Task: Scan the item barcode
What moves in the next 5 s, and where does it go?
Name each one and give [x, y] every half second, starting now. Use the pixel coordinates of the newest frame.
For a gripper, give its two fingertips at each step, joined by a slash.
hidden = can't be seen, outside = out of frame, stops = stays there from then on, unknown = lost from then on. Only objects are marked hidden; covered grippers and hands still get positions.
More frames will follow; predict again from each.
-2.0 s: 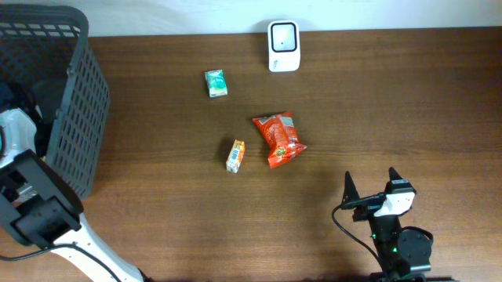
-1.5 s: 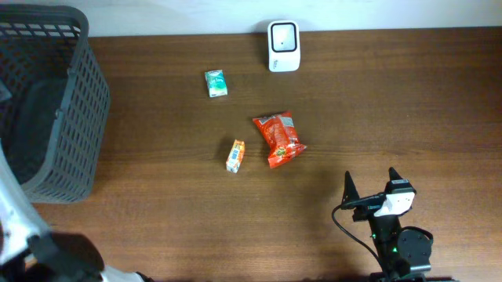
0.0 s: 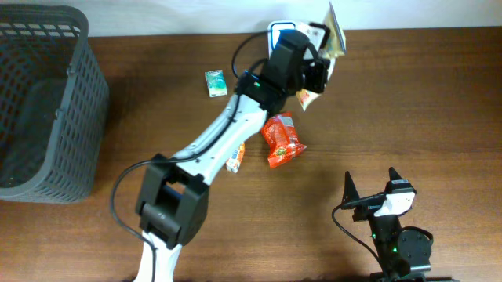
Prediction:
yellow snack bag: [323, 59] [340, 96] [344, 116] stops
robot's left gripper: [327, 61]/[327, 61] [346, 96]/[349, 97] [324, 80]/[337, 83] [200, 83]/[243, 85] [153, 101]/[197, 98] [146, 107]/[190, 103] [146, 108]/[190, 104] [150, 110]/[194, 106] [157, 118]/[197, 115] [160, 124]/[199, 121] [171, 124]/[205, 120]
robot's right gripper: [348, 173]/[388, 169] [348, 173]/[388, 169] [348, 173]/[388, 169] [348, 173]/[388, 169] [348, 173]/[388, 169] [336, 180]/[371, 159] [357, 180]/[403, 156] [311, 144]/[334, 116] [267, 149]/[295, 152] [272, 135]/[295, 138] [280, 141]/[302, 144]

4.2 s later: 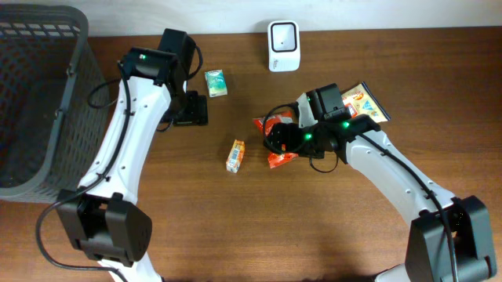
red candy bag: [280, 139] [280, 139] [280, 139] [280, 140] [280, 141] [282, 145] [286, 149] [287, 152] stops
robot's left gripper: [159, 124]/[197, 121] [161, 125]/[200, 122] [177, 130]/[209, 126] [184, 140]/[218, 136] [182, 139]/[220, 135] [182, 139]/[219, 135] [181, 139]/[218, 135] [181, 139]/[218, 135] [180, 141]/[218, 137] [192, 141]/[216, 140] [236, 157]/[236, 157]
robot's right gripper: [265, 144]/[294, 148] [279, 134]/[302, 137] [277, 141]/[304, 144] [284, 126]/[284, 126] [284, 137]/[284, 137] [275, 128]/[275, 128] [287, 132]/[287, 132] [284, 157]/[284, 157] [282, 134]/[306, 137] [276, 133]/[311, 137] [277, 133]/[311, 137]

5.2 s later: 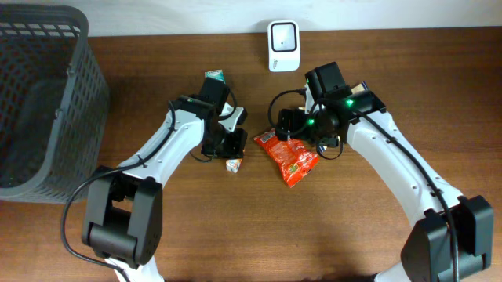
small orange packet: [235, 156] [228, 151] [218, 141] [216, 139] [216, 139] [217, 139] [222, 139] [235, 136] hidden hidden [288, 27]
robot's left gripper: [242, 156]/[242, 156] [227, 157]/[227, 157] [202, 126]/[202, 126] [150, 125]/[187, 119] [136, 129]/[175, 124] [137, 143]/[175, 138] stops
robot's right gripper: [277, 133]/[311, 137] [277, 133]/[311, 137] [268, 129]/[300, 133] [231, 130]/[251, 139] [213, 137]/[231, 147] [216, 144]/[227, 151] [223, 141]/[228, 145] [246, 136]/[246, 136] [280, 70]/[280, 70] [297, 30]/[297, 30] [291, 27]/[291, 27]

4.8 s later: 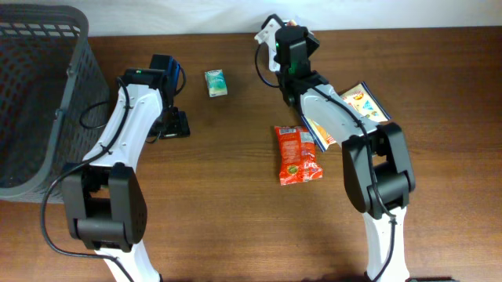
small orange packet: [288, 27] hidden [308, 93] [308, 93] [308, 93] [325, 81] [338, 70] [328, 68] [311, 63] [299, 40] [296, 17]
robot's right gripper: [298, 30]/[298, 30] [298, 19]/[298, 19] [330, 55]/[351, 51] [311, 71]/[342, 70] [309, 93]/[323, 96] [312, 95]/[312, 95] [347, 72]/[347, 72] [334, 70]/[334, 70] [320, 66]/[320, 66] [305, 32]/[305, 32] [297, 31]/[297, 31]

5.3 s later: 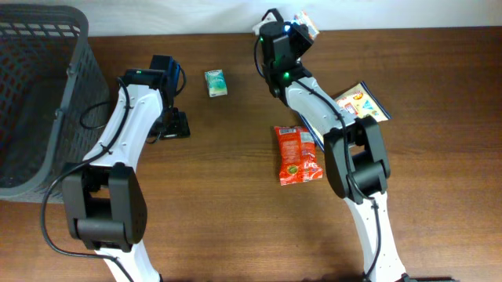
red candy bag: [297, 155] [297, 155] [297, 155] [297, 155] [297, 155] [297, 155] [297, 155] [297, 155] [304, 156] [246, 151] [199, 97]
small orange packet: [306, 25] [472, 54] [475, 127] [478, 142] [479, 143] hidden [479, 143] stops
robot's left gripper: [137, 143]/[175, 138] [137, 143]/[175, 138] [137, 143]/[175, 138] [137, 143]/[175, 138] [137, 143]/[175, 138] [159, 142]/[195, 133] [230, 148]/[259, 146] [276, 154]/[294, 152] [300, 156]/[300, 156] [241, 145]/[241, 145] [191, 119]/[191, 119]
robot's right gripper: [306, 27]/[306, 27] [470, 62]/[470, 62] [494, 139]/[494, 139] [486, 104]/[500, 127] [417, 91]/[432, 111] [356, 101]/[385, 116] [331, 105]/[361, 115] stops

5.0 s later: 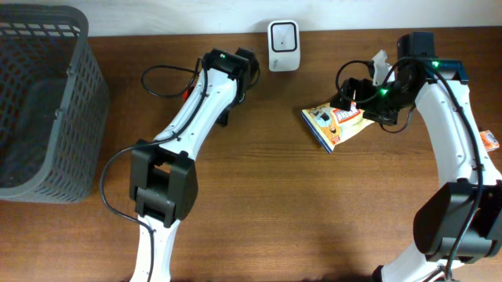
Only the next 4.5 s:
red candy bag: [199, 97] hidden hidden [265, 173] [265, 173] [265, 173] [267, 172] [271, 160] [272, 124] [291, 70]
robot's left gripper: [191, 119]/[191, 119] [220, 138]/[220, 138] [257, 163]/[257, 163] [261, 130]/[285, 137] [170, 100]/[210, 95] [157, 118]/[195, 111] stops
robot's right gripper: [331, 105]/[362, 115] [331, 105]/[362, 115] [331, 105]/[362, 115] [331, 109]/[361, 120] [280, 141]/[310, 149] [253, 158]/[287, 168] [261, 170]/[278, 176] [280, 166]/[280, 166] [272, 121]/[273, 122] [291, 76]/[292, 76]

